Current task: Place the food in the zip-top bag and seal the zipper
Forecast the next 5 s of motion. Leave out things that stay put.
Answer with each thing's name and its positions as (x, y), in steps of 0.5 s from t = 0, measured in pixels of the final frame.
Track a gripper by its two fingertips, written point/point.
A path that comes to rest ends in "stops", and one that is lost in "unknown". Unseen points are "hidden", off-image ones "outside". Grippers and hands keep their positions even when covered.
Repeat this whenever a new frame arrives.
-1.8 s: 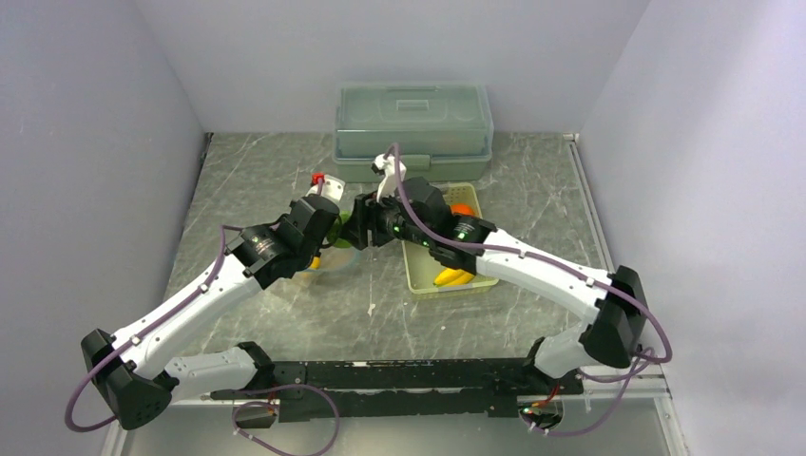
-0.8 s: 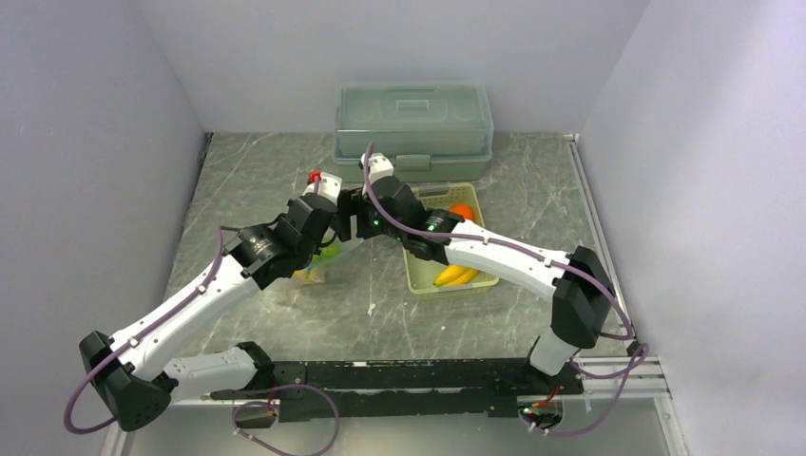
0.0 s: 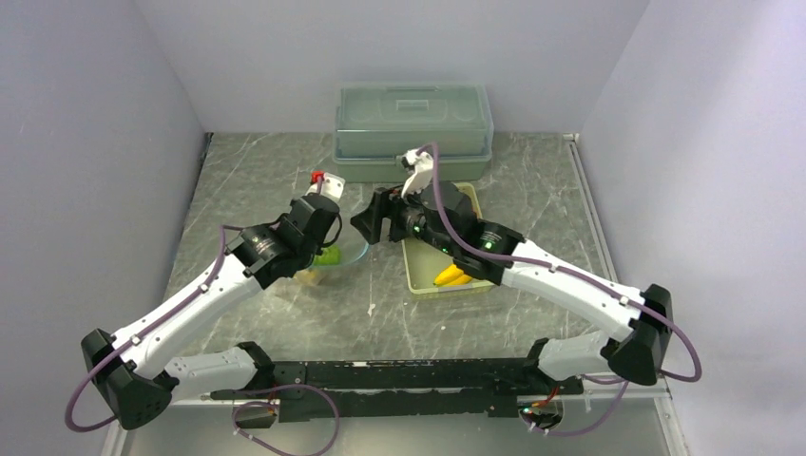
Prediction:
clear zip-top bag: (330, 252) (334, 250) (325, 235) (327, 235) (328, 246) (328, 250) (331, 252) (335, 258) stops
light green round fruit: (326, 256) (330, 255) (328, 237) (340, 236) (338, 247) (340, 249) (350, 250) stops
yellow bell pepper: (309, 271) (310, 257) (318, 256) (330, 265) (319, 275) (321, 278) (334, 280) stops
robot's left gripper: (307, 229)/(307, 229) (306, 211)/(306, 211) (317, 215)/(317, 215) (309, 208)/(309, 208) (313, 219)/(313, 219) (312, 218)/(312, 218) (317, 232)/(317, 232) (324, 238)/(324, 238) stops
robot's right gripper: (352, 219)/(380, 210) (378, 227)/(407, 218) (395, 225)/(425, 217) (399, 227)/(430, 219) (398, 229)/(429, 221) (409, 224)/(442, 217) (428, 215)/(463, 212) (440, 218)/(474, 217) (443, 225)/(475, 225) (442, 219)/(474, 219) (444, 215)/(469, 215)

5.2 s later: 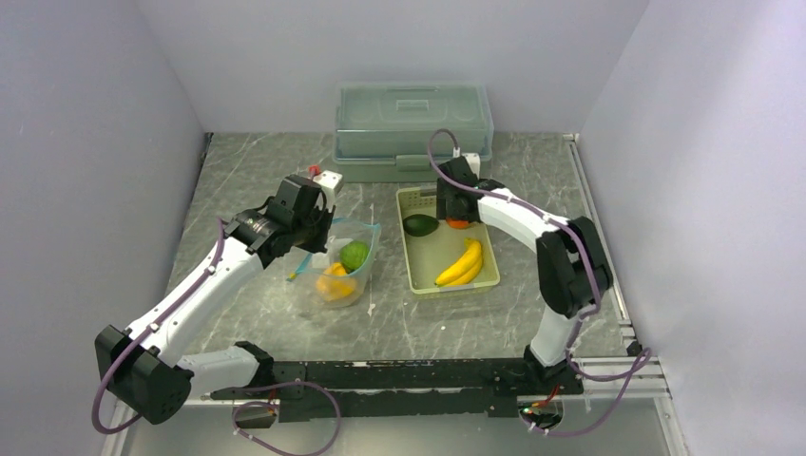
clear zip-top bag: (338, 261) (331, 270) (326, 276) (342, 243) (353, 251) (350, 255) (348, 256) (348, 259) (349, 261) (349, 263) (343, 258)
light green round fruit: (354, 254) (329, 263) (308, 271) (341, 247) (367, 258) (364, 256) (358, 254) (354, 254) (355, 258) (350, 264) (348, 253)
yellow bell pepper: (335, 282) (316, 294) (299, 303) (327, 278) (342, 279) (337, 277) (333, 277) (327, 277) (326, 279) (323, 277) (318, 274)
orange: (460, 215) (459, 208) (458, 200) (452, 197) (405, 203) (365, 222) (361, 248) (359, 268) (361, 276) (359, 280) (353, 273)
robot's left gripper: (326, 239)/(326, 239) (311, 194)/(311, 194) (317, 266)/(317, 266) (331, 217)/(331, 217) (338, 223)/(338, 223) (338, 225)/(338, 225) (337, 225)/(337, 225) (334, 226)/(334, 226) (336, 251)/(336, 251) (333, 239)/(334, 239) (326, 229)/(327, 229)
robot's right gripper: (447, 214)/(473, 215) (452, 194)/(480, 196) (447, 199)/(475, 201) (444, 193)/(472, 194) (400, 212)/(426, 201) (356, 227)/(381, 211) (349, 236)/(380, 217) (363, 220)/(399, 201) (396, 210)/(436, 200) (421, 215)/(458, 213) (418, 218)/(451, 213)

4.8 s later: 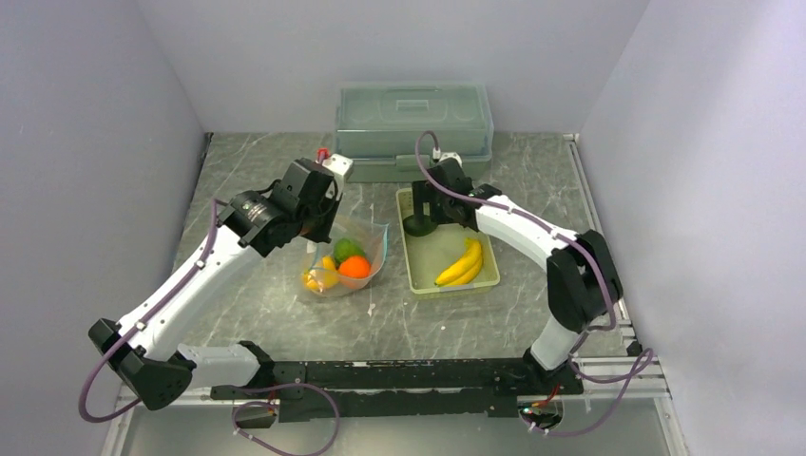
dark green avocado: (419, 225) (420, 225) (421, 224) (425, 220) (427, 218) (428, 218) (431, 218) (437, 219) (432, 219) (410, 218) (379, 231)
robot's right gripper: (419, 218)/(453, 215) (414, 223)/(445, 214) (410, 220)/(441, 214) (422, 230)/(454, 224) (421, 221)/(454, 219) (418, 218)/(449, 221) (420, 215)/(446, 220) (428, 219)/(447, 222) (435, 217)/(455, 219) (405, 227)/(424, 222) (366, 251)/(383, 240)

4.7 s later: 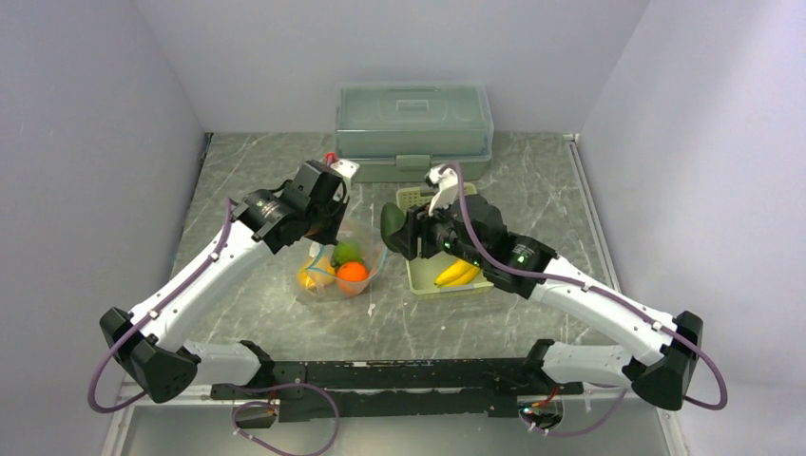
clear zip-top bag: (343, 258) (343, 258) (342, 258) (339, 258) (337, 258) (340, 254) (345, 252) (352, 261) (356, 270) stops
light green round fruit: (348, 253) (348, 253) (347, 253) (347, 253) (346, 252) (345, 242) (348, 237) (351, 236) hidden (353, 236) (353, 236)
yellow bell pepper: (316, 273) (316, 273) (316, 271) (316, 266) (316, 261) (314, 255) (315, 253) (318, 258) (320, 263) hidden (322, 257)
orange: (351, 276) (352, 277) (352, 276) (352, 274) (351, 271) (351, 260) (354, 254) (357, 257) (360, 260) hidden hidden
dark green avocado: (393, 225) (366, 236) (347, 248) (343, 261) (339, 274) (343, 270) (344, 266) (337, 273) (334, 278) hidden hidden
robot's left gripper: (334, 232)/(334, 232) (334, 231)/(335, 232) (334, 231)/(335, 231) (334, 231)/(335, 231) (326, 230)/(327, 230) (326, 204)/(327, 205) (333, 256)/(333, 256) (329, 221)/(331, 222) (336, 248)/(348, 253) (352, 268)/(372, 281) (353, 273)/(371, 288)
robot's right gripper: (389, 237)/(406, 228) (350, 252)/(368, 241) (342, 258)/(359, 248) (339, 259)/(362, 244) (368, 246)/(395, 232) (376, 247)/(402, 234) (382, 246)/(410, 233) (407, 238)/(441, 229) (425, 240)/(459, 235) (432, 247)/(465, 243) (434, 248)/(468, 244)

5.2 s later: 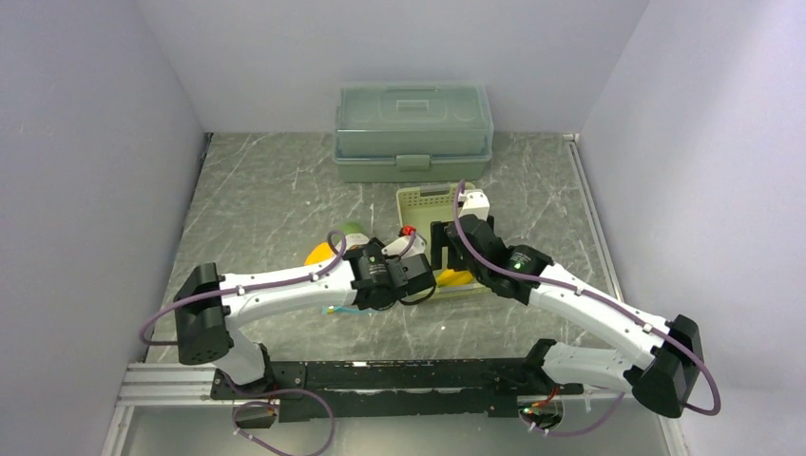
clear zip-top bag: (356, 270) (356, 269) (358, 265) (354, 259) (350, 257) (347, 256) stops
orange: hidden hidden (373, 263) (366, 262) (362, 260) (358, 258) stops
dark green avocado: hidden hidden (350, 277) (342, 274) stops
yellow banana bunch: (462, 265) (462, 265) (462, 265) (462, 265) (462, 265) (462, 265) (462, 268) (462, 268) (461, 247) (443, 241) (407, 256)
robot's left gripper: (352, 268)/(370, 282) (358, 266)/(361, 268) (358, 251)/(358, 251) (334, 222)/(334, 222) (329, 240)/(329, 240) (334, 229)/(334, 229) (327, 237)/(327, 237) (326, 238)/(326, 238) (327, 240)/(327, 240) (331, 238)/(331, 238) (334, 236)/(334, 236)
robot's right gripper: (433, 250)/(467, 246) (433, 250)/(466, 246) (431, 251)/(465, 247) (431, 244)/(465, 239) (435, 250)/(469, 247) (446, 261)/(479, 267) (453, 267)/(483, 277) (465, 264)/(473, 267) (465, 240)/(477, 244) (444, 234)/(456, 234) (409, 256)/(419, 252)

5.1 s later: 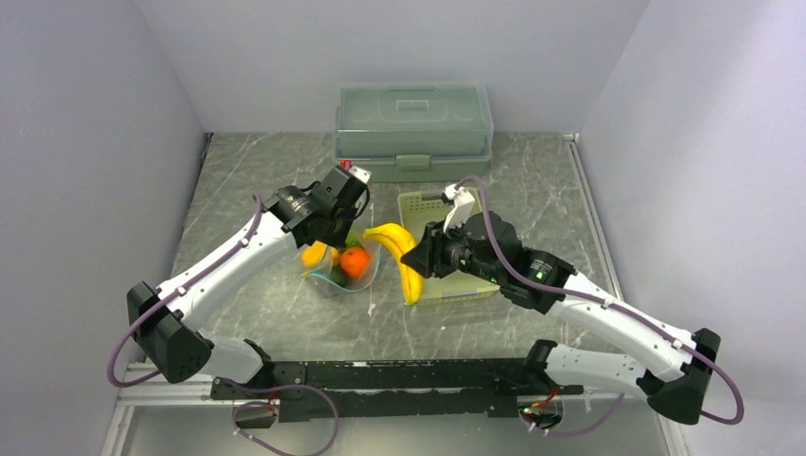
clear zip-top bag: (343, 258) (343, 258) (341, 258) (343, 260) (344, 261) (345, 262) (347, 263) (349, 266) (355, 271) (366, 276) (366, 278)
light green round fruit: (353, 246) (351, 246) hidden hidden hidden hidden hidden hidden (363, 255) (375, 260) (375, 261)
yellow bell pepper: (319, 256) (319, 256) (317, 256) (317, 261) (317, 266) (317, 271) (316, 273) (315, 271) (325, 272) (343, 275) (341, 277)
orange: (355, 262) (355, 262) (353, 262) (352, 262) (352, 261) (352, 261) (354, 263) (351, 266) (359, 272) (374, 280) (373, 282)
yellow banana bunch: (401, 258) (383, 263) (371, 262) (367, 259) (364, 256) (361, 254) (361, 262) (359, 268) (362, 277) (370, 287) (370, 290)
robot's left gripper: (334, 236)/(334, 236) (336, 233)/(336, 233) (337, 235)/(337, 235) (339, 240)/(339, 240) (349, 249)/(349, 249) (349, 250)/(349, 250) (348, 249)/(348, 249) (344, 247)/(344, 247) (346, 249)/(346, 249) (358, 251)/(358, 251) (357, 256)/(357, 256)
robot's right gripper: (405, 256)/(414, 252) (387, 260)/(398, 257) (372, 258)/(383, 258) (365, 248)/(376, 251) (364, 244)/(374, 249) (362, 241)/(373, 247) (355, 230)/(375, 240) (374, 228)/(394, 234) (397, 236)/(418, 228) (401, 272)/(412, 242) (418, 299)/(417, 258)

